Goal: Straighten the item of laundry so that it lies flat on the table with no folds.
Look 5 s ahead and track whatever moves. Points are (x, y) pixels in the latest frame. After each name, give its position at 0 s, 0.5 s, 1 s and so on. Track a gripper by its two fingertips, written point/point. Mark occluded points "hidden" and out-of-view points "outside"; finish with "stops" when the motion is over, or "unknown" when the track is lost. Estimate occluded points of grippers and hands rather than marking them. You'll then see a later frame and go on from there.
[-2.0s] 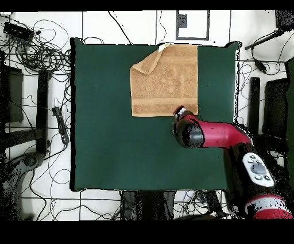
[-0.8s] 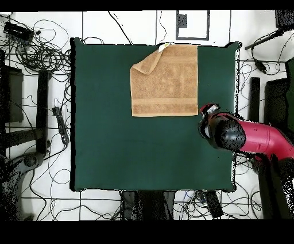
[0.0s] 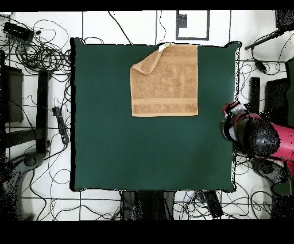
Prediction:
gripper: (231, 105)/(236, 114) (232, 97)/(238, 106) (220, 81)/(227, 89) (207, 70)/(215, 78) (198, 61)/(205, 69) (191, 64)/(198, 71) (193, 67)/(200, 73) (192, 65)/(199, 72) (187, 56)/(194, 64) (182, 53)/(189, 61) (180, 53)/(187, 61)

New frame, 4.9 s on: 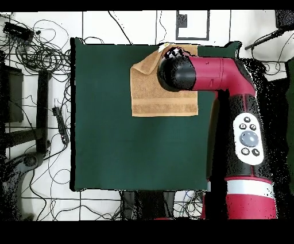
gripper: (179, 53)/(186, 61) (181, 54)/(188, 62) (178, 58)/(185, 66) (171, 66)/(177, 73) (158, 75)/(165, 81) (154, 78)/(161, 84) (155, 76)/(162, 81) (157, 71)/(163, 77) (155, 69)/(162, 75) (155, 68)/(162, 73) (155, 66)/(162, 72)

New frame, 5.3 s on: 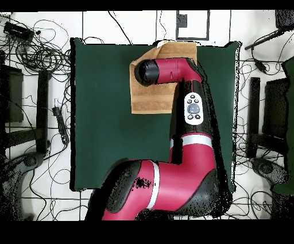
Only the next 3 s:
gripper: (155, 66)/(161, 72) (152, 63)/(158, 70) (144, 58)/(150, 65) (139, 54)/(146, 60) (141, 51)/(147, 57) stops

